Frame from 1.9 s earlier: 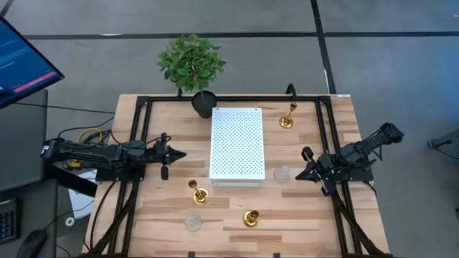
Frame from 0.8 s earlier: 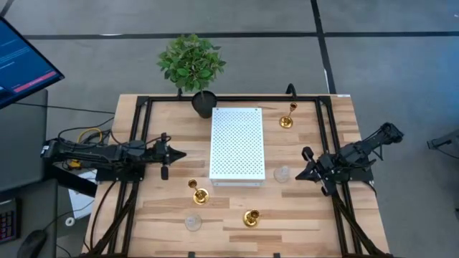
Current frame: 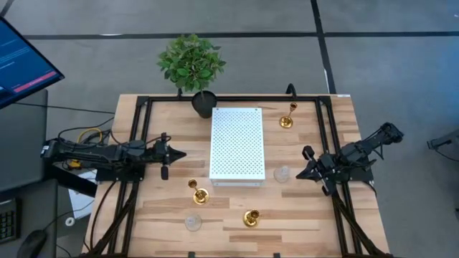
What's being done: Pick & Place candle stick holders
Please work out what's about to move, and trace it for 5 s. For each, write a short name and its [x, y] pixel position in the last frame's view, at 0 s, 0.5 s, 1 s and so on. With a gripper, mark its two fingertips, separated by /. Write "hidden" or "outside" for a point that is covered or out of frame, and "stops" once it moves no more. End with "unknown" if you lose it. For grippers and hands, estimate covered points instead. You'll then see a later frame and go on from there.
left gripper: [186, 153]/[186, 155] [186, 153]/[186, 155] [186, 153]/[186, 154] [186, 153]/[186, 154] [186, 156]/[186, 157] [185, 170]/[184, 172] [189, 176]/[187, 178] [192, 181]/[191, 184] [197, 184]/[195, 187] [201, 187]/[199, 191] [203, 186]/[201, 188]
right gripper: [296, 176]/[296, 178] [296, 176]/[296, 177] [295, 174]/[296, 176] [293, 168]/[294, 170] [290, 152]/[290, 153] stops

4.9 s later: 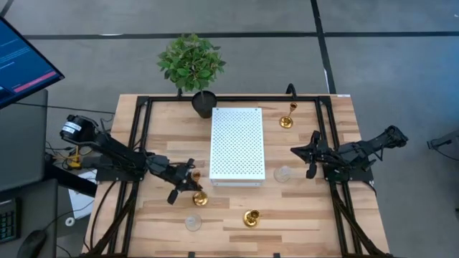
tall gold candlestick holder: [199, 189] [197, 182] [192, 163] [187, 144] [196, 130] [211, 116] [215, 110] [216, 111] [218, 111] stops
left gripper: [203, 188]/[202, 190] [201, 179]/[200, 182] [195, 161]/[195, 163] [190, 141]/[190, 143] [197, 129]/[198, 132] [213, 115]/[214, 118] [218, 108]/[219, 110] [219, 108]/[220, 111] [220, 109]/[221, 111] stops

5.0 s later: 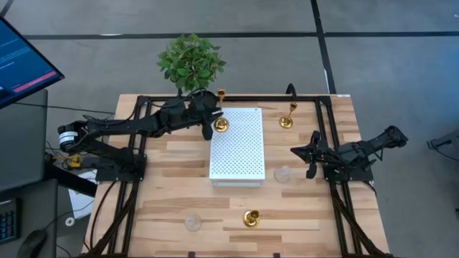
left gripper: [221, 108]/[223, 113] [212, 106]/[215, 113] [214, 136]/[215, 141] [215, 166]/[215, 169] [222, 192]/[221, 193] [222, 192]/[221, 193] [217, 177]/[216, 179] [210, 160]/[210, 162] [207, 155]/[207, 157] stops
right gripper: [290, 148]/[290, 150] [290, 148]/[290, 150] [290, 149]/[290, 151] [290, 150]/[290, 152] [290, 153]/[290, 154] [287, 162]/[288, 164] [281, 175]/[282, 177] [271, 189]/[272, 192] [261, 202]/[264, 207] [254, 206]/[259, 215] [253, 207]/[258, 217]

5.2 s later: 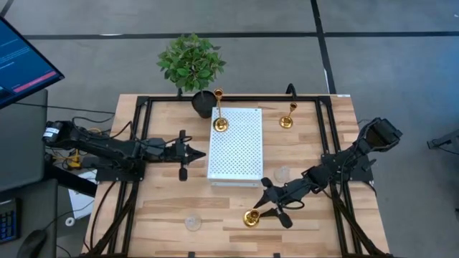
short gold candlestick holder: [252, 218] [252, 218] [252, 218] [252, 218] [252, 218] [252, 218] [252, 217] [253, 209] [255, 168] [245, 125] [240, 118]
right gripper: [253, 208]/[258, 217] [253, 208]/[258, 217] [253, 207]/[258, 217] [255, 208]/[259, 217] [252, 208]/[256, 216] [243, 219]/[246, 228] [244, 216]/[246, 222] [245, 206]/[246, 208] [248, 164]/[248, 166] [237, 121]/[237, 123] [232, 113]/[232, 115]

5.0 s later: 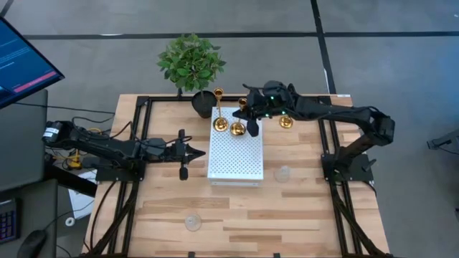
short gold candlestick holder: [240, 118] [240, 112] [239, 110] stops
right gripper: [232, 113]/[232, 115] [234, 107]/[234, 109] [233, 105]/[233, 107] [231, 103]/[231, 106] [230, 102]/[230, 104] [229, 101]/[229, 103] [229, 101]/[229, 103] [229, 101]/[229, 104] [233, 100]/[231, 108] [239, 100]/[236, 113] [255, 109]/[252, 121]

